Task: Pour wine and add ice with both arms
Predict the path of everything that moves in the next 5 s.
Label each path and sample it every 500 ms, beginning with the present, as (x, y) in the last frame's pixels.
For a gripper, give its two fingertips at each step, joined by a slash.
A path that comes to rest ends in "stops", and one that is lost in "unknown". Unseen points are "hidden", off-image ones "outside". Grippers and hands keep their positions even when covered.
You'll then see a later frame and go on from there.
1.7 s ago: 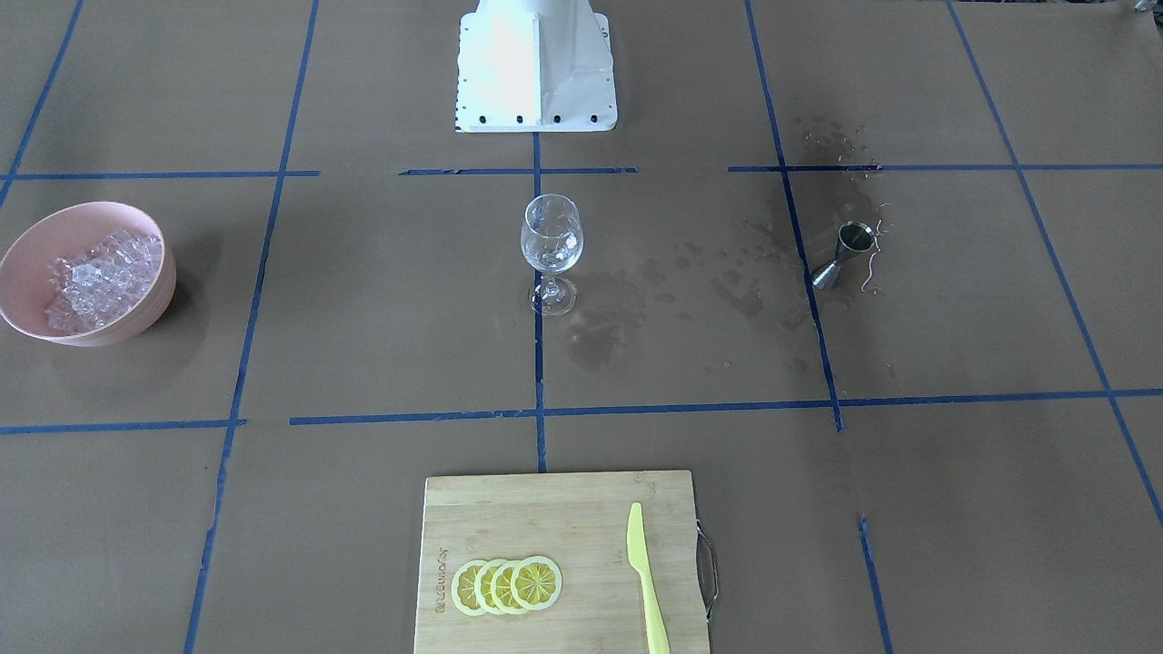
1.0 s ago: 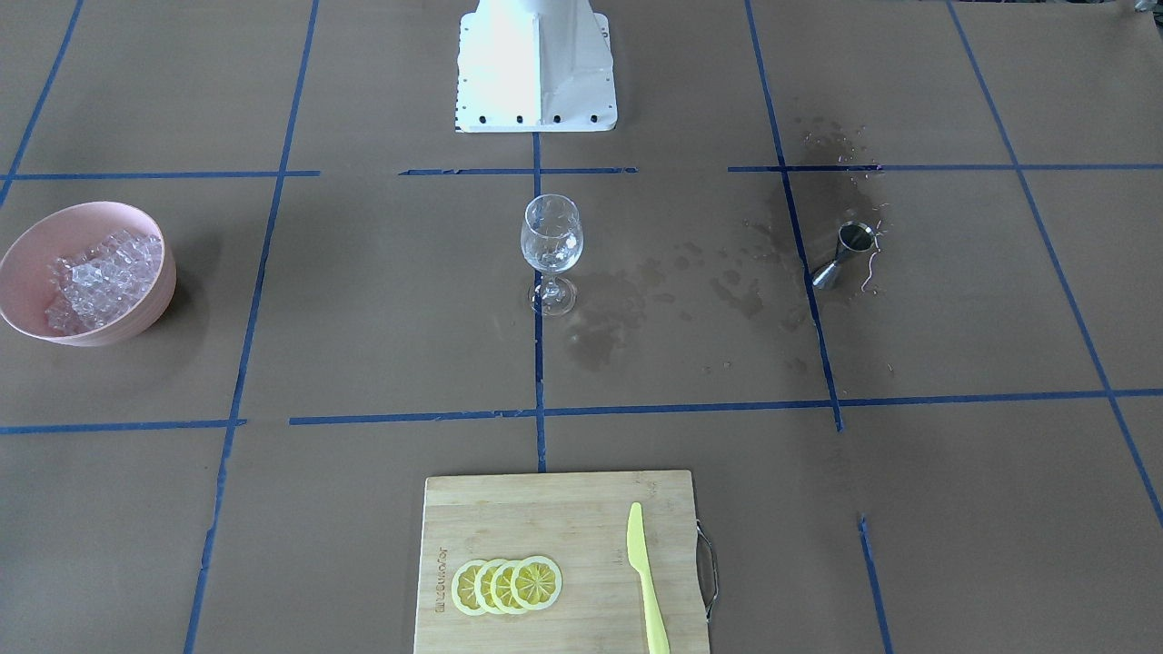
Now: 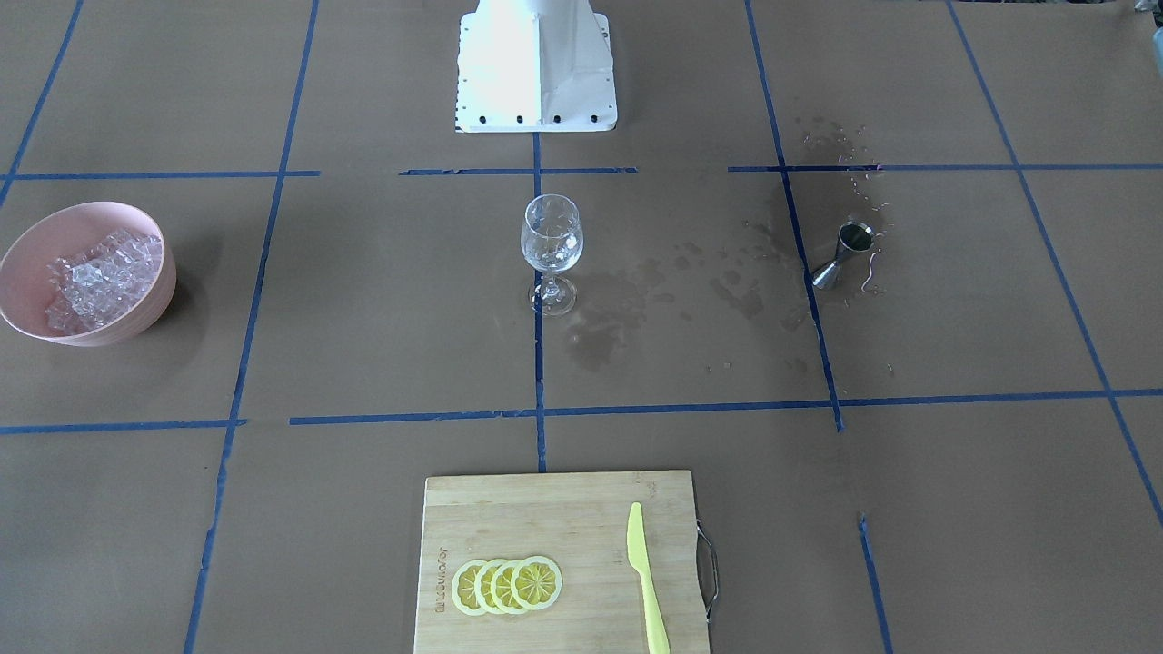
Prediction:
robot's left gripper: outside (1131, 300)/(1050, 273) (1015, 287)/(945, 269) (924, 258)/(858, 246) (901, 253)/(837, 246) (879, 261)/(817, 254) (862, 271)/(819, 267) stops

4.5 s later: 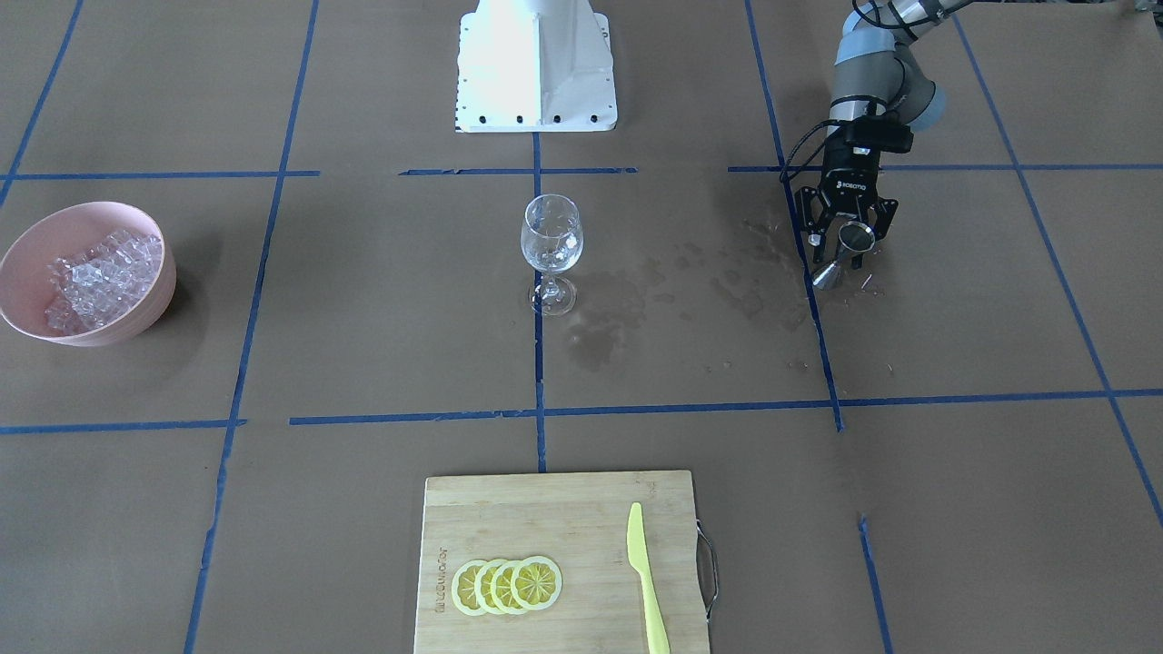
steel jigger: (843, 254) (845, 253) (848, 251) (849, 246) (831, 223) (773, 180) (718, 151) (679, 169) (639, 187) (606, 192) (602, 190)
robot's left gripper: (855, 268)/(819, 263) (854, 268)/(821, 264) (845, 268)/(831, 266) (850, 264)/(836, 262) (836, 240)/(821, 236) (779, 198)/(764, 192) (709, 171)/(697, 161) (666, 191)/(656, 180) (643, 214)/(633, 202) (607, 219)/(598, 207) (614, 218)/(605, 207)

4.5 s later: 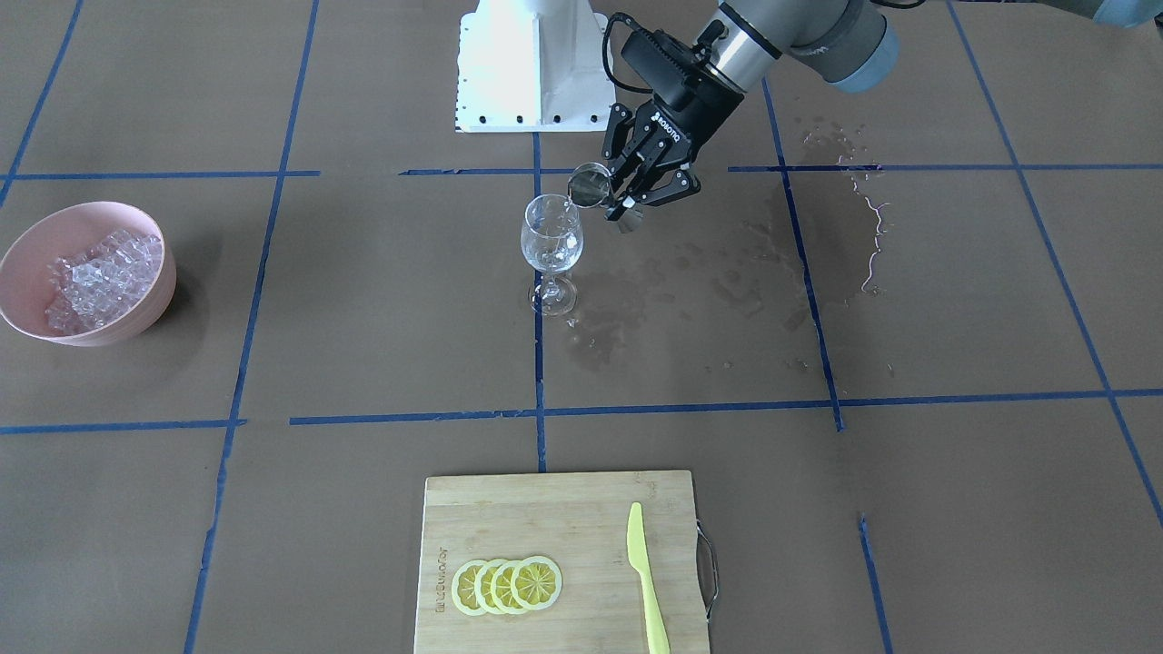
robot's left gripper: (607, 219)/(597, 207) (615, 217)/(606, 206) (602, 207)/(595, 197) (609, 206)/(601, 196) (626, 204)/(619, 194) (623, 201)/(616, 191) (621, 197)/(614, 188) (624, 191)/(618, 182) (616, 197)/(610, 189) stops

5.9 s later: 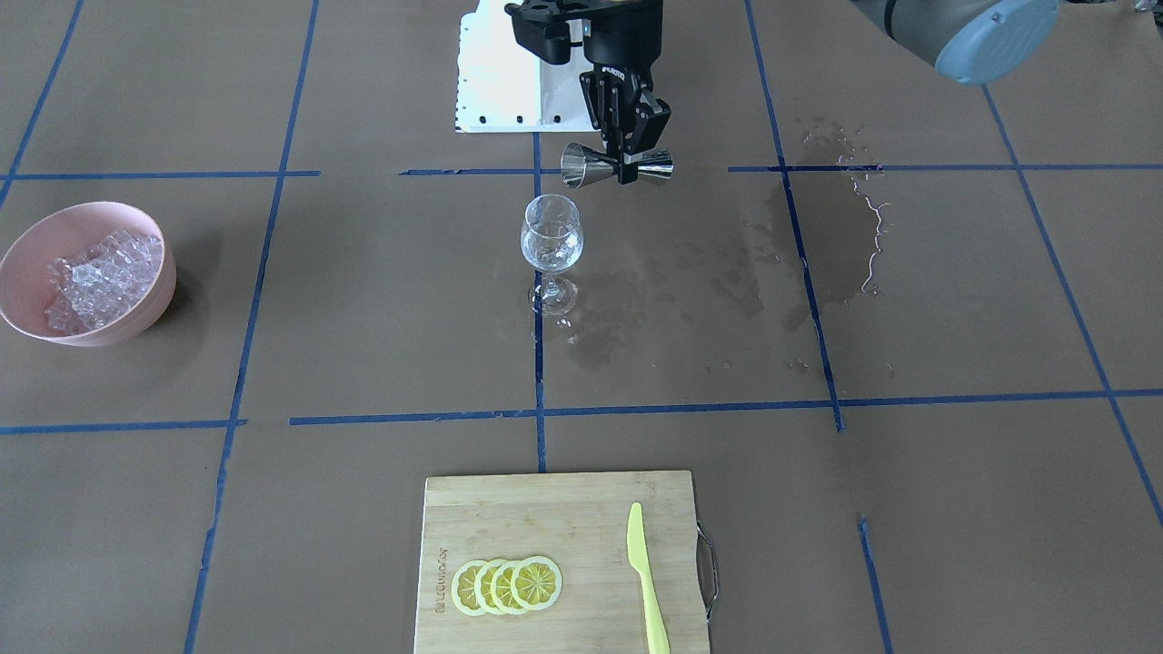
steel jigger: (614, 165) (675, 167) (737, 168) (798, 169) (840, 218) (869, 255) (870, 261) (865, 262) (857, 259) (850, 257) (846, 254)
robot's left gripper: (629, 183)/(620, 176) (659, 175)/(643, 169) (717, 167)/(697, 163) (797, 192)/(778, 190) (845, 236)/(829, 236) (876, 274)/(862, 275) (874, 278)/(860, 279) (864, 276)/(850, 276) (854, 273)/(841, 273) stops

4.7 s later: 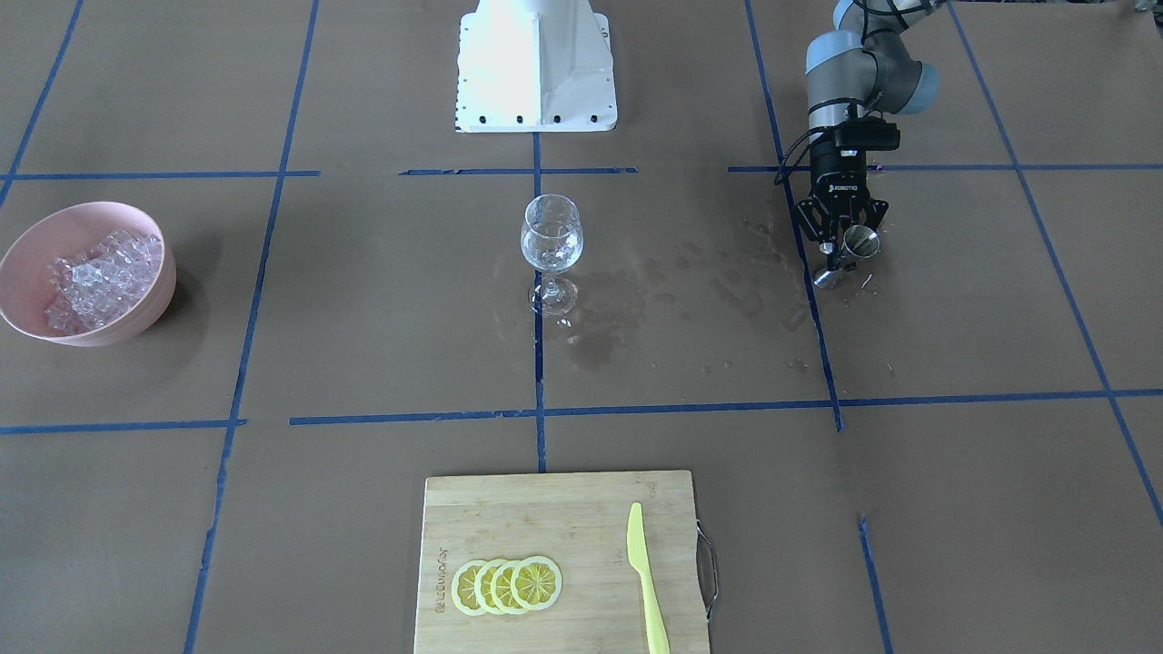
robot's left gripper: (849, 271)/(836, 271) (851, 271)/(834, 271) (870, 262)/(816, 263) (883, 250)/(825, 247) (911, 230)/(850, 220) (924, 211)/(860, 193) (977, 251)/(899, 235) (1116, 318)/(1019, 304) outside outside outside

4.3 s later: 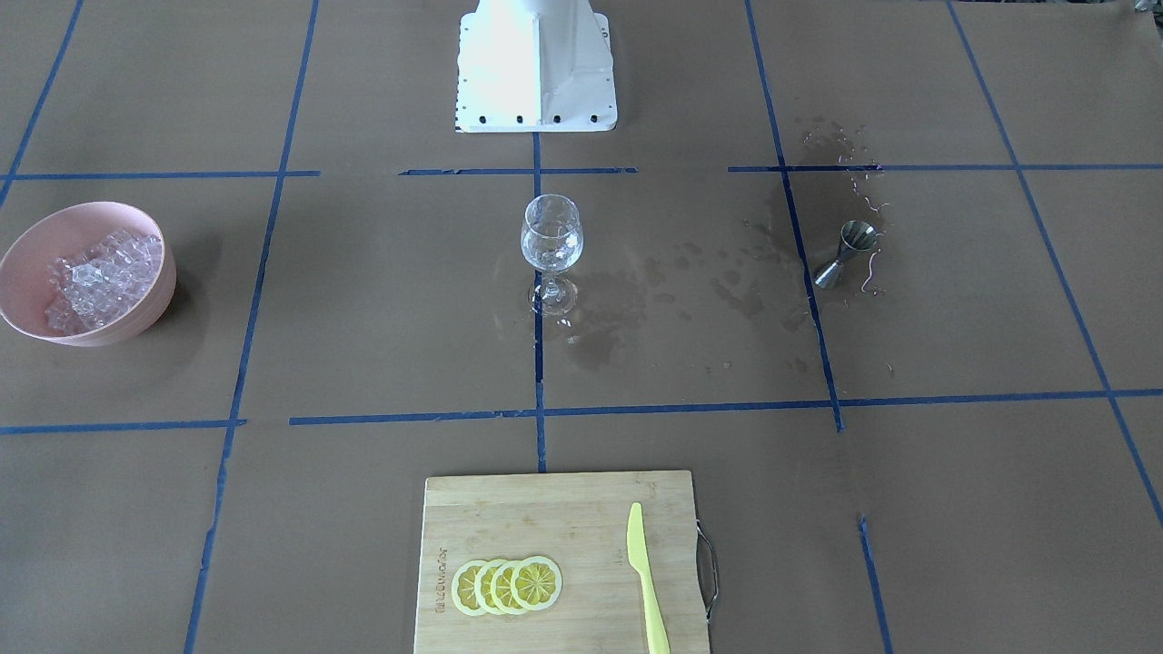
robot's right gripper: outside outside (23, 240)/outside (113, 260)/(38, 274) (101, 255)/(30, 270) (116, 269)/(55, 284) (126, 271)/(71, 285) (122, 272)/(69, 286) (117, 274)/(71, 285) (108, 277)/(90, 282) (113, 275)/(94, 280)

